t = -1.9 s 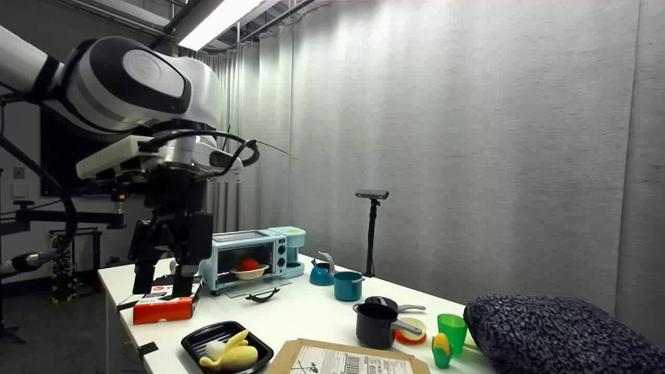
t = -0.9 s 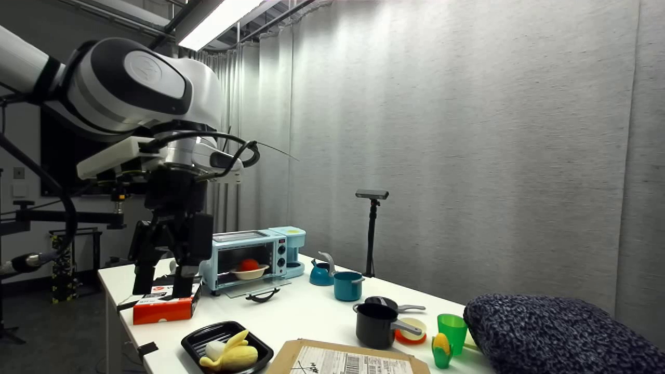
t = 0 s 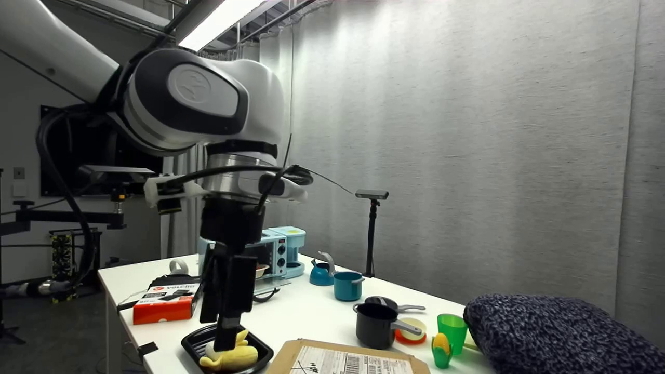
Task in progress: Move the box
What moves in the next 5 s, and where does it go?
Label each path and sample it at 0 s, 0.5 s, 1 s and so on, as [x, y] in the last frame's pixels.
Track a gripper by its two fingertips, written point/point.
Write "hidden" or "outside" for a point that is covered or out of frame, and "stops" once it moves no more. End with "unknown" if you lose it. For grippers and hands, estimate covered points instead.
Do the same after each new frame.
brown cardboard box with label: [346, 372] [346, 372] [346, 372] [346, 372] [346, 372] [346, 372] [346, 370] [347, 359] [345, 356] stops
gripper: [222, 345]/[207, 322] outside/[265, 358] outside/[269, 362] outside outside outside outside outside outside outside [326, 370]/[326, 370]

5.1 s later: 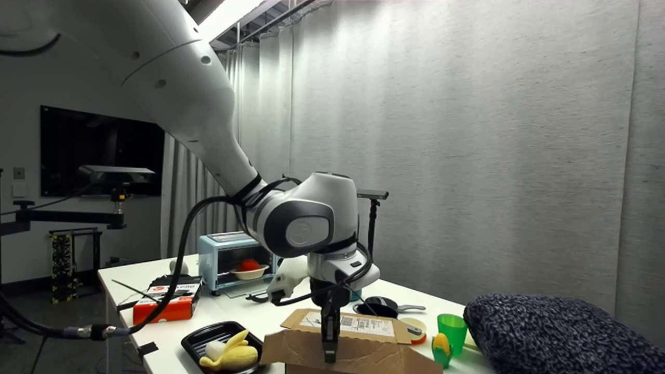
brown cardboard box with label: [345, 352] [344, 352] [344, 352] [344, 352] [344, 352] [342, 352] [337, 350] [321, 347] [310, 347] [304, 349] [298, 351]
gripper: [331, 360]/[331, 360] [377, 330]/[377, 330] [441, 334]/[441, 334] [443, 350]/[443, 350] [431, 350]/[431, 350] [431, 356]/[431, 356] [424, 363]/[424, 363] [378, 351]/[378, 351] [371, 351]/[371, 351] [365, 360]/[365, 360] [354, 364]/[354, 364]

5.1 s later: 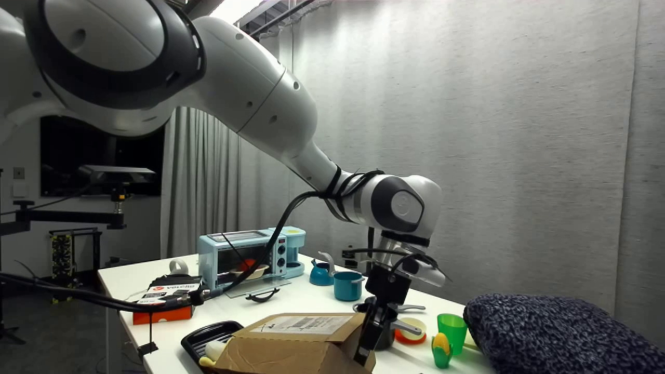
brown cardboard box with label: [296, 351] [303, 355] [304, 355] [304, 355] [304, 355] [304, 355] [304, 355] [304, 355] [305, 355] [306, 356] [312, 356]
gripper: [357, 367]/[357, 367] [418, 370]/[418, 369] [445, 350]/[445, 350] [430, 326]/[430, 326] [395, 304]/[395, 304] [349, 311]/[349, 311] [337, 319]/[337, 319] [335, 320]/[335, 320] [306, 338]/[306, 338] outside outside

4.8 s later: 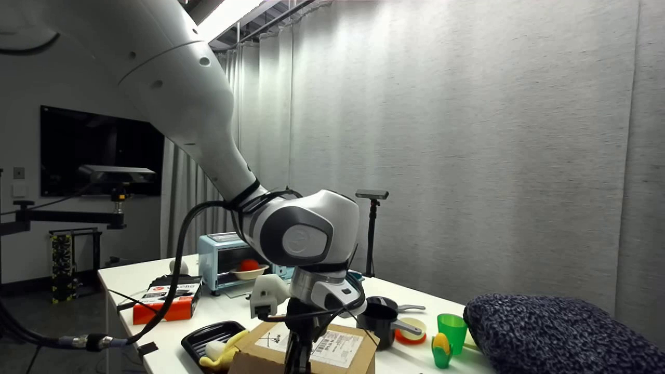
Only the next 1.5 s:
brown cardboard box with label: [306, 358] [321, 352] [334, 345] [346, 339]
gripper: outside [290, 373]/[290, 373] [304, 360]/[304, 360] [317, 353]/[317, 352]

